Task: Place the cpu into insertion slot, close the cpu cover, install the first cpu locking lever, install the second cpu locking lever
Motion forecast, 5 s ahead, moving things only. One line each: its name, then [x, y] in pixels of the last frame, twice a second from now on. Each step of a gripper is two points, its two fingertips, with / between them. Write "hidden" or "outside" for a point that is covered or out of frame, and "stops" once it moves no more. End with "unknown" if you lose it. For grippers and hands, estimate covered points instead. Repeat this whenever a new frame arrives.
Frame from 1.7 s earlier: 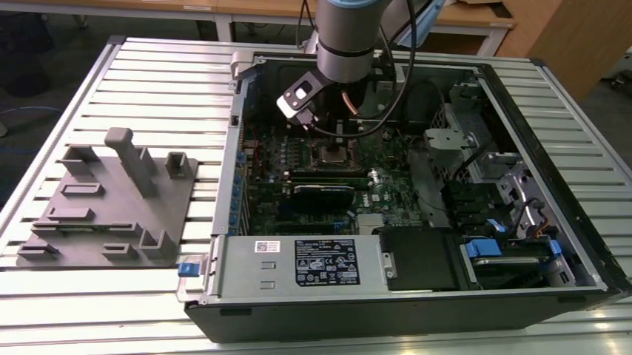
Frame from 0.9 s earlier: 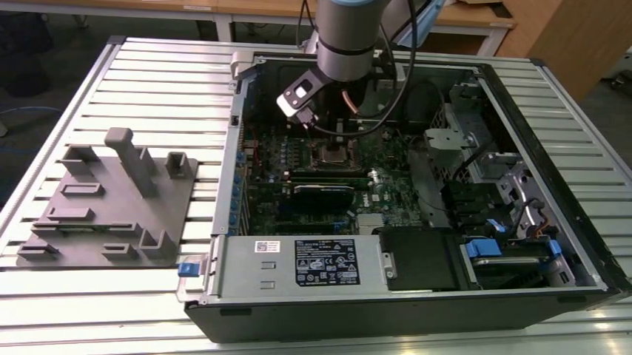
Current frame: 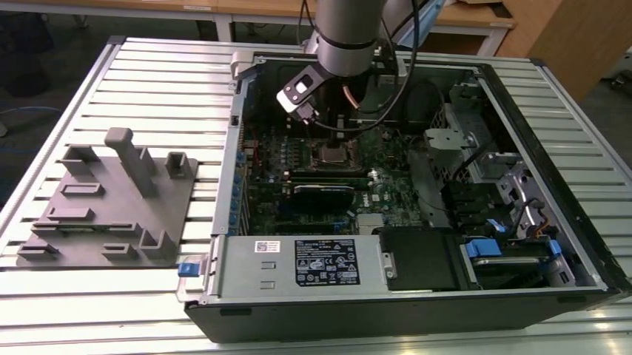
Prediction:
gripper: [333, 150]/[333, 150] [333, 148]/[333, 148] [334, 146]/[334, 145] [334, 145]/[334, 144] [334, 142]/[334, 142] [335, 140]/[335, 140] [335, 139]/[335, 139] stops

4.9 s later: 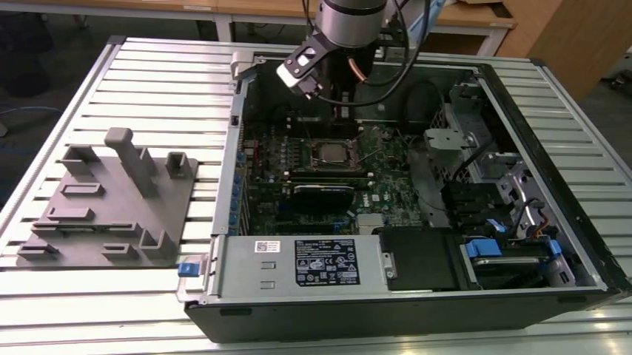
gripper: [336, 135]/[336, 135] [338, 135]/[338, 135] [341, 135]/[341, 135] [345, 135]/[345, 135] [350, 135]/[350, 135] [353, 135]/[353, 134] [353, 134]/[353, 134] [353, 134]/[353, 134] [355, 134]/[355, 134] [360, 134]/[360, 133] [362, 133]/[362, 133]

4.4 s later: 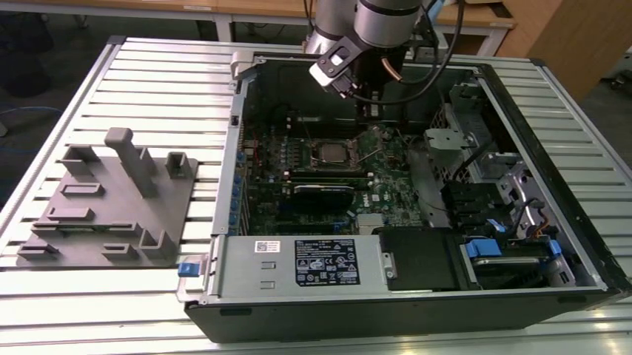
gripper: [359, 134]/[359, 133] [362, 134]/[362, 133] [362, 133]/[362, 133] [362, 133]/[362, 133] [362, 133]/[362, 133] [363, 133]/[363, 133] [364, 133]/[364, 133] [366, 133]/[366, 133] [369, 133]/[369, 132] [373, 133]/[373, 132] [377, 132]/[377, 132]

